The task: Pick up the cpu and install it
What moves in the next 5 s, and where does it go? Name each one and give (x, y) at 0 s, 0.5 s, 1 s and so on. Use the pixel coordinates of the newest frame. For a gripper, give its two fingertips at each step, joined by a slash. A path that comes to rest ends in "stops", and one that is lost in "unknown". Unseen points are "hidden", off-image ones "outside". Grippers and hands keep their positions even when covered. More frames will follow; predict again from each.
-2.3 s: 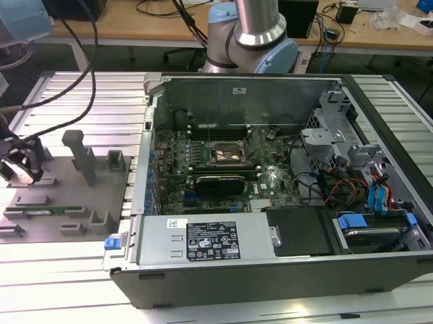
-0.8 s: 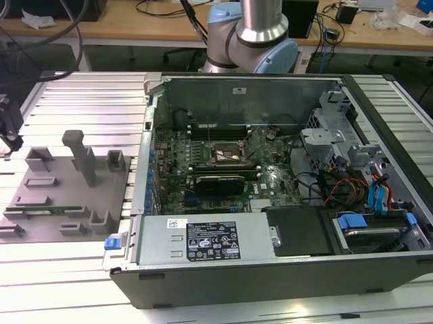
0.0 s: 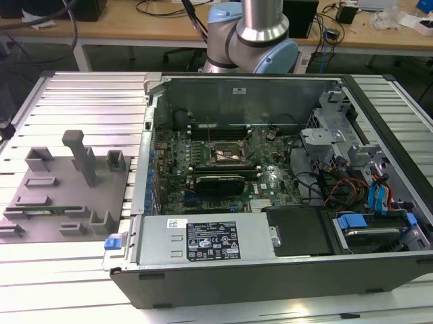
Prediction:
gripper: (15, 141)/outside (9, 133)/outside (2, 123)/outside outside outside outside outside outside outside outside (10, 88)/outside

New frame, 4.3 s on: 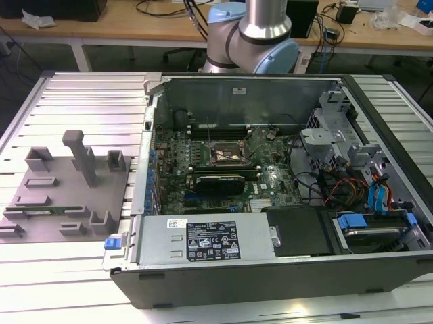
silver square CPU: hidden hidden (3, 79) (11, 78) (23, 79) (37, 79) (59, 79) (76, 79) (92, 79) (111, 79) (130, 79)
gripper: outside (5, 88)/outside (22, 88)/outside (40, 88)/(8, 88) (55, 88)/(22, 88) (67, 88)/(34, 88) (81, 87)/(49, 88) (100, 87)/(68, 87) (116, 87)/(84, 87) (134, 87)/(102, 87) (150, 87)/(118, 87)

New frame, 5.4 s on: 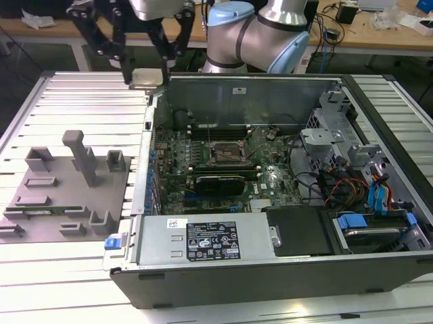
silver square CPU: (147, 79) (171, 79) (194, 79) (208, 79) (215, 81) (219, 83) (226, 89) (233, 97) (235, 103) (236, 108) (234, 112)
gripper: (167, 87)/(136, 87) (192, 87)/(161, 87) (209, 87)/(178, 87) (225, 87)/(194, 87) (228, 87)/(198, 87) (231, 89)/(201, 89) (243, 97)/(214, 97) (247, 103)/(219, 104) (249, 109)/(221, 109) (248, 114)/(221, 114) (247, 120)/(220, 120)

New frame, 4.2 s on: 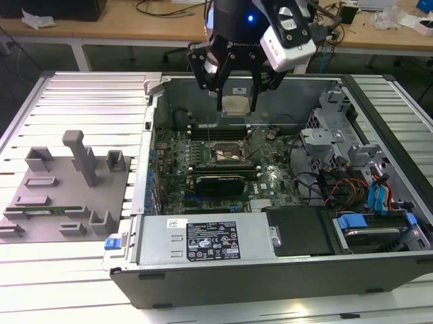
silver square CPU: (236, 106) (235, 110) (234, 113) (233, 117) (232, 120) (231, 120) (230, 119) (230, 120) (230, 122) (230, 125) (230, 128)
gripper: (248, 111)/(221, 111) (248, 116)/(221, 116) (247, 122)/(220, 122) (246, 125)/(220, 125) (244, 125)/(219, 125) (243, 124)/(218, 124) (242, 123)/(218, 123) (241, 123)/(218, 123) (241, 125)/(219, 125) (241, 128)/(219, 128) (240, 131)/(219, 131)

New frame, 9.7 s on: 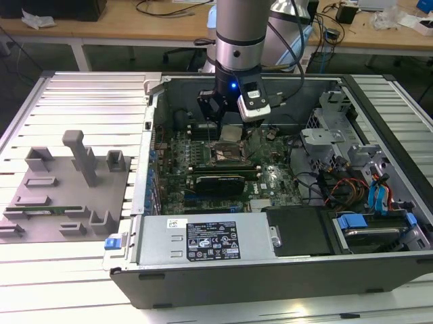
gripper: (241, 138)/(221, 135) (242, 139)/(222, 134) (242, 140)/(223, 134) (241, 142)/(223, 134) (241, 143)/(224, 134) (241, 144)/(225, 133) (240, 145)/(226, 133) (239, 146)/(227, 133) (238, 147)/(228, 134) stops

